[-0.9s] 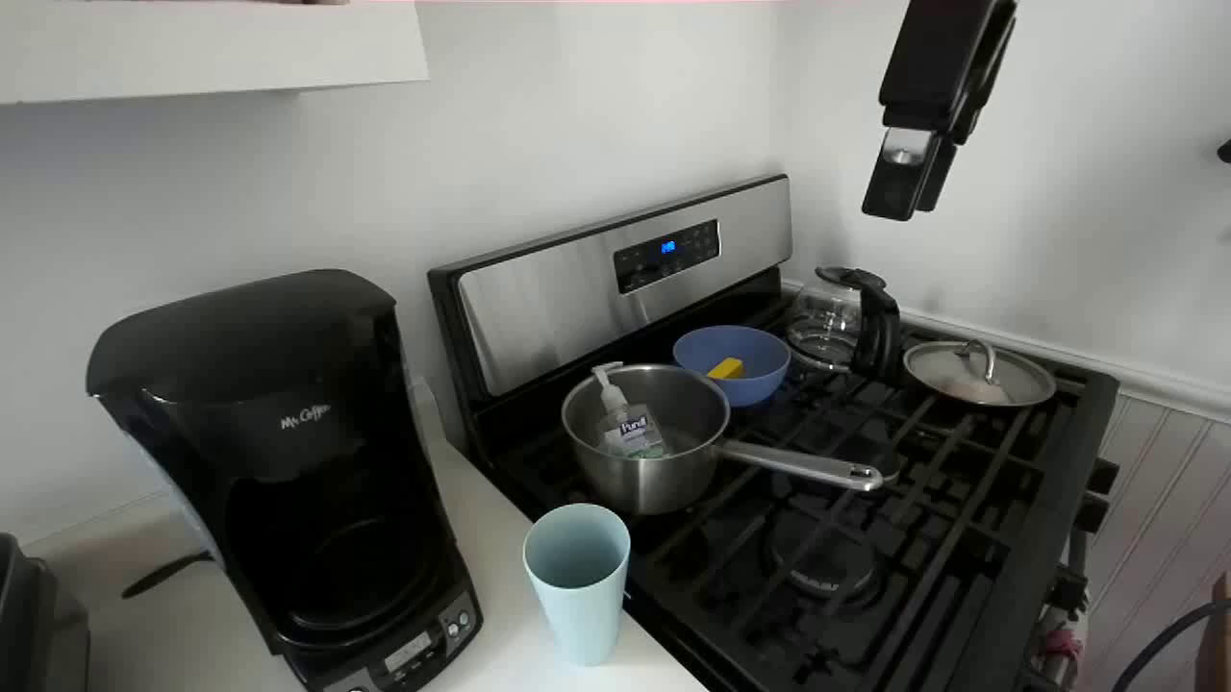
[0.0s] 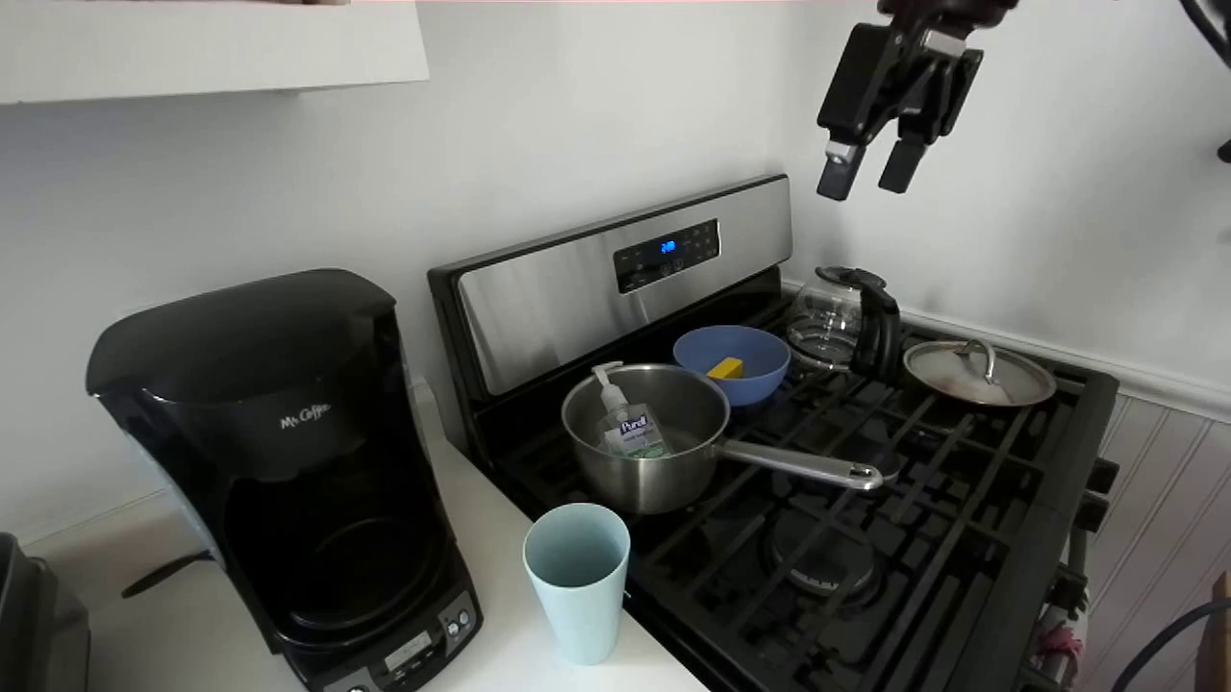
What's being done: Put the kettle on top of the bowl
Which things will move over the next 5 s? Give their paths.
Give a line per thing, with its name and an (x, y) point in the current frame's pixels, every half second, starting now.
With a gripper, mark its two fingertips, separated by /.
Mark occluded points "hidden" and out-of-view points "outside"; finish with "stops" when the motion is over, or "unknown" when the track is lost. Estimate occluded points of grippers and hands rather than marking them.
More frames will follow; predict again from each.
gripper: (891, 188)/(834, 196) (895, 224)/(830, 230) (922, 222)/(851, 220) (988, 244)/(914, 239) (990, 264)/(922, 263) (986, 301)/(929, 299) (961, 298)/(911, 294) (930, 313)/(884, 308) (907, 314)/(864, 310) (887, 318)/(866, 316) (888, 316)/(872, 315)

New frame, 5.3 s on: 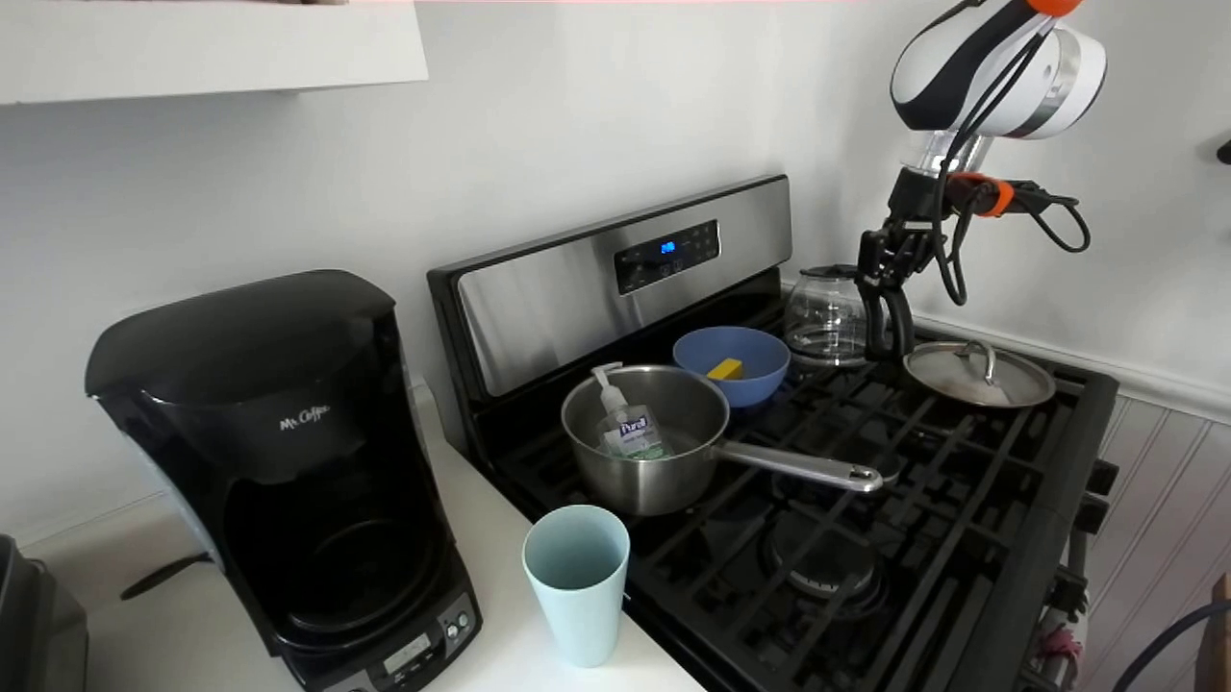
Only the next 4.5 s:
glass coffee carafe with black handle: (841, 315) (828, 284) (810, 278) (793, 289) (776, 304) (759, 317) (751, 318) (744, 323) stops
gripper: (887, 298)/(871, 300) (874, 267)/(858, 271) (858, 257)/(843, 262) (831, 269)/(819, 275) (818, 278)/(807, 285) (806, 292)/(796, 299) (793, 292)/(783, 299) (785, 298)/(774, 305) (790, 275)/(763, 289) (836, 256)/(805, 267)

